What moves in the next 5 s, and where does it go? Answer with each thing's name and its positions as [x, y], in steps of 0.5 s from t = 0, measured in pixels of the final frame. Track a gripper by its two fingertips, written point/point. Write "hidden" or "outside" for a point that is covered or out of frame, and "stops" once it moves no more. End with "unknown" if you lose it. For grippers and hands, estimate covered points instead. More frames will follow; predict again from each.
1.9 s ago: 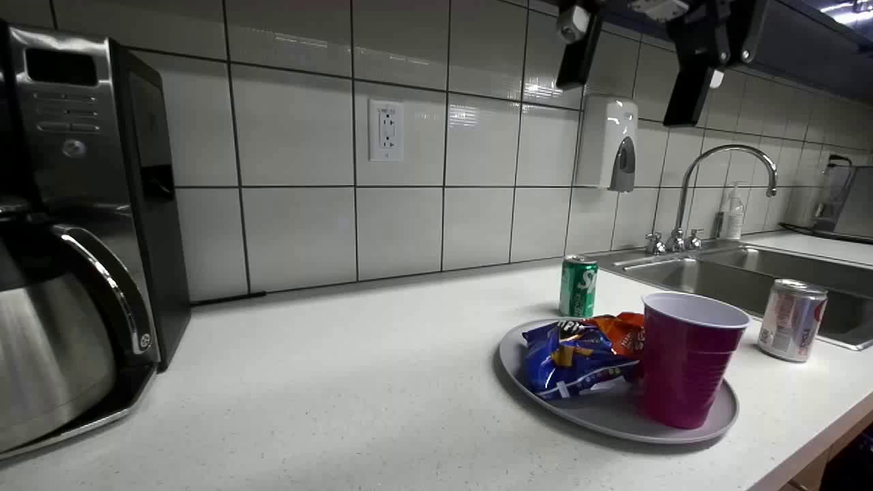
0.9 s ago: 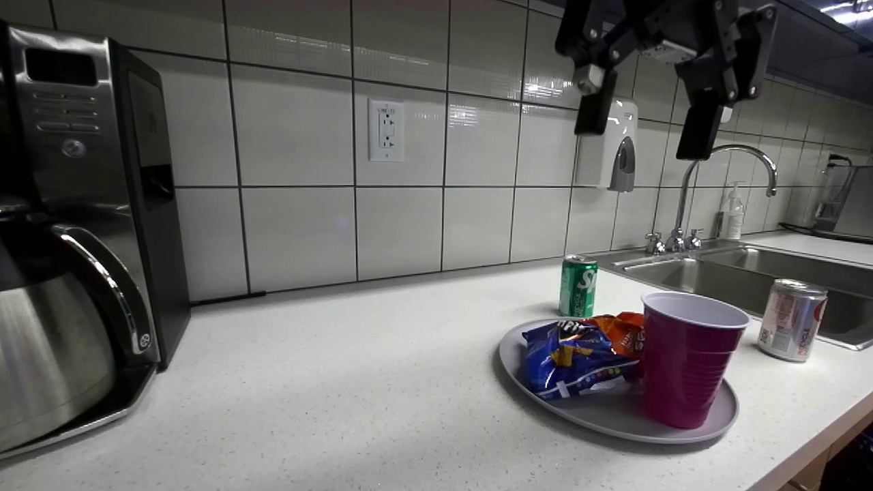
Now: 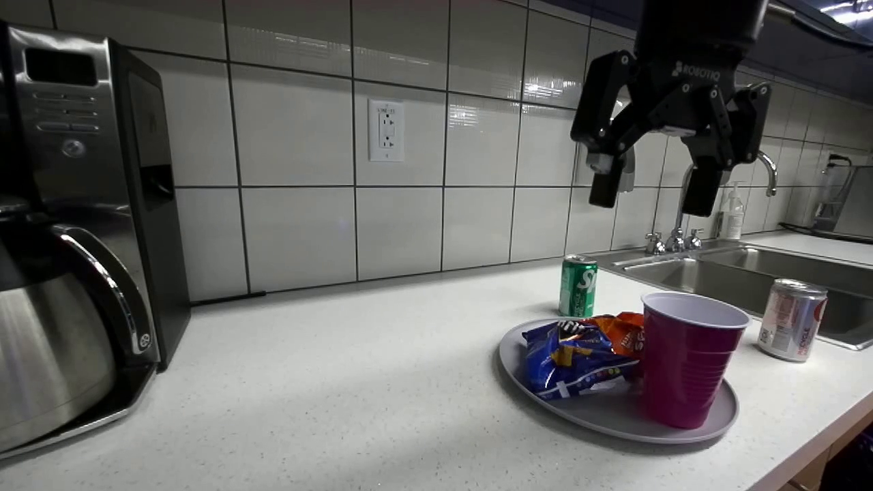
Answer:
magenta plastic cup: [689, 359] [689, 359] [689, 359] [689, 359] [689, 359] [689, 359] [673, 357] [649, 353] [622, 327] [580, 304] [520, 294]
blue snack bag: [577, 360] [577, 360] [577, 360] [577, 360] [577, 360] [577, 360] [570, 357] [559, 352] [551, 346] stops
gripper: [688, 213]/[606, 206] [690, 241]/[609, 238] [694, 266]/[614, 263] [692, 295]/[615, 296] [677, 308]/[604, 310] [659, 315]/[590, 317] [634, 326]/[606, 328] [614, 313]/[610, 313] [593, 283]/[588, 284] [549, 259]/[544, 260] [482, 250]/[478, 251]

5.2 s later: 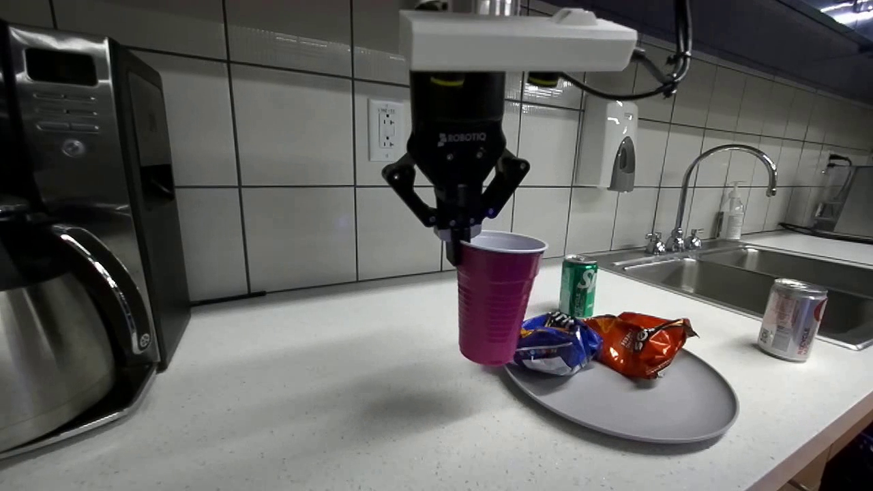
magenta plastic cup: [495, 297] [452, 322] [432, 340] [422, 349] [419, 351] stops
gripper: [459, 259]/[455, 260] [412, 288]/[408, 289] [394, 308]/[390, 309] [383, 317]/[379, 319] [395, 300]/[346, 315] [400, 255]/[312, 275] [434, 228]/[343, 245] [500, 239]/[414, 255] [566, 252]/[487, 264] [603, 266]/[527, 274] [623, 262]/[552, 268]

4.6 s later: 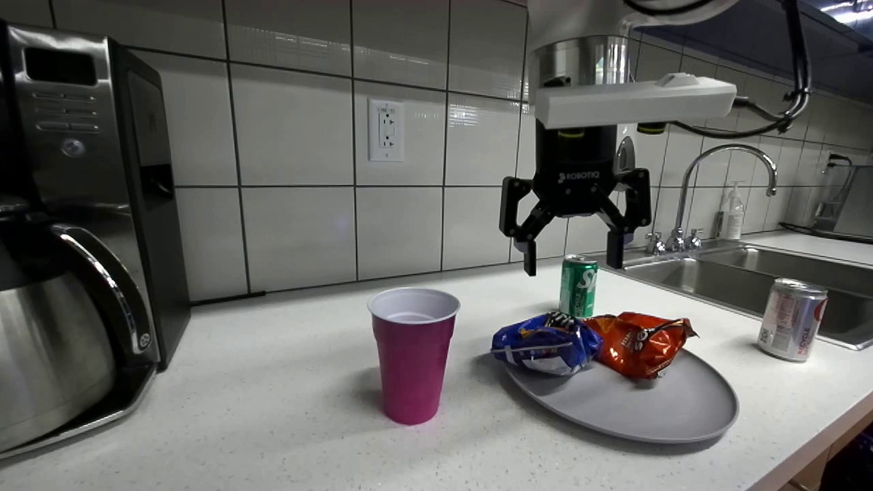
gripper: [608, 266]/[533, 274] [626, 261]/[555, 267] [633, 269]/[566, 274] [643, 288]/[579, 293] [645, 304]/[584, 311] [642, 313]/[582, 320] [642, 318]/[583, 326] [645, 318]/[585, 325] [651, 319]/[592, 326] [642, 326]/[602, 330] [623, 331]/[618, 331]

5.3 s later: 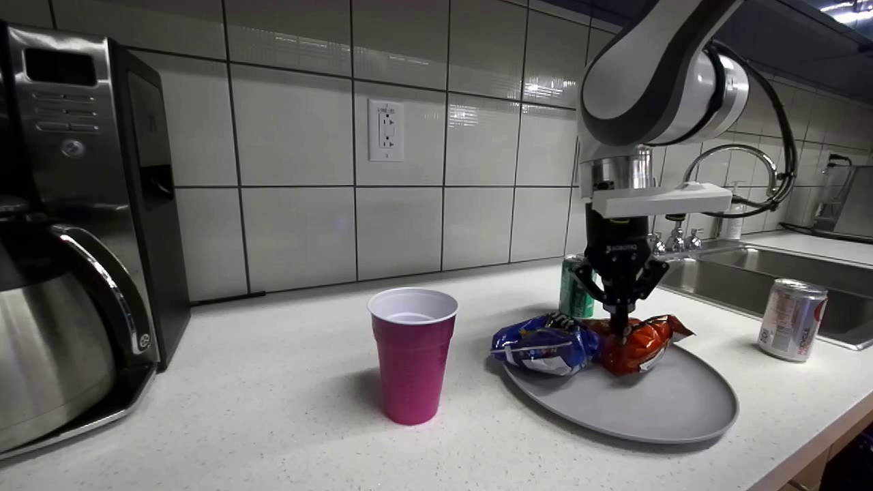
orange snack bag: [634, 342] [626, 325] [628, 306] [647, 292] [666, 283] [682, 276] [689, 272] [682, 274] [675, 281] [670, 291] [663, 303]
gripper: [621, 331]/[620, 331] [614, 315]/[614, 315] [620, 294]/[619, 294] [640, 279]/[640, 279] [662, 273]/[662, 273] [683, 267]/[683, 267] [682, 260]/[681, 260] [675, 261]/[675, 261] [673, 273]/[672, 273] [672, 280]/[665, 279] [683, 271]/[643, 269]

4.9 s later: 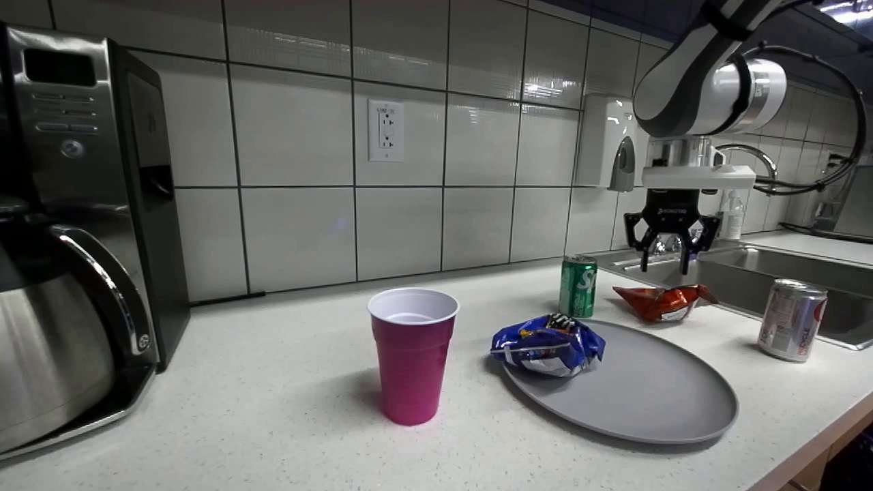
gripper: [682, 274]/[647, 272] [678, 253]/[623, 250] [673, 244]/[614, 240] [664, 244]/[601, 240] [660, 246]/[595, 243] [660, 248]/[595, 244] [645, 248]/[574, 243] [630, 265]/[556, 257] [615, 291]/[543, 280] [599, 313]/[529, 300] [589, 323]/[522, 310]

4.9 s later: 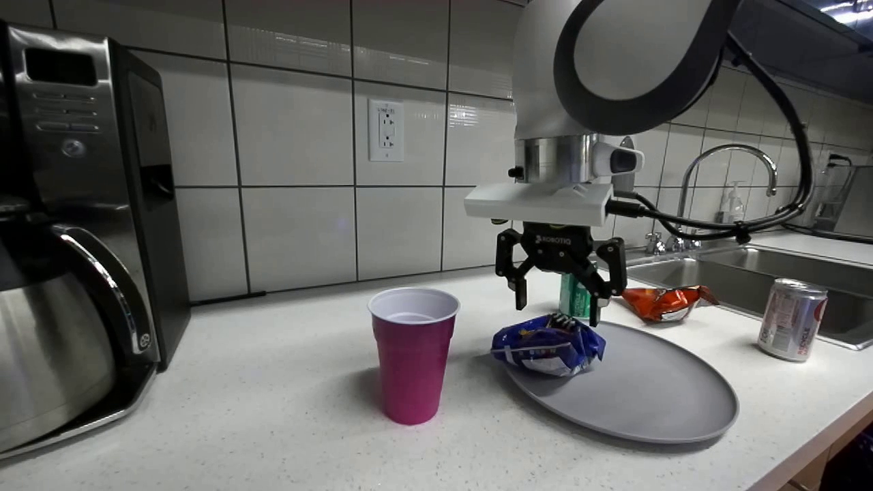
blue snack bag: [548, 345] [548, 346] [548, 346] [546, 345] [540, 341] [538, 338] [532, 326] [523, 304] [514, 281] [502, 271] [492, 274]
gripper: [591, 321]/[523, 308] [582, 322]/[517, 309] [569, 323]/[508, 310] [557, 328]/[509, 318] [536, 328]/[524, 325] [528, 323]/[527, 323] [520, 309]/[519, 309] [511, 284]/[510, 284] [505, 260]/[505, 260] [490, 260]/[489, 260] [479, 266]/[478, 266]

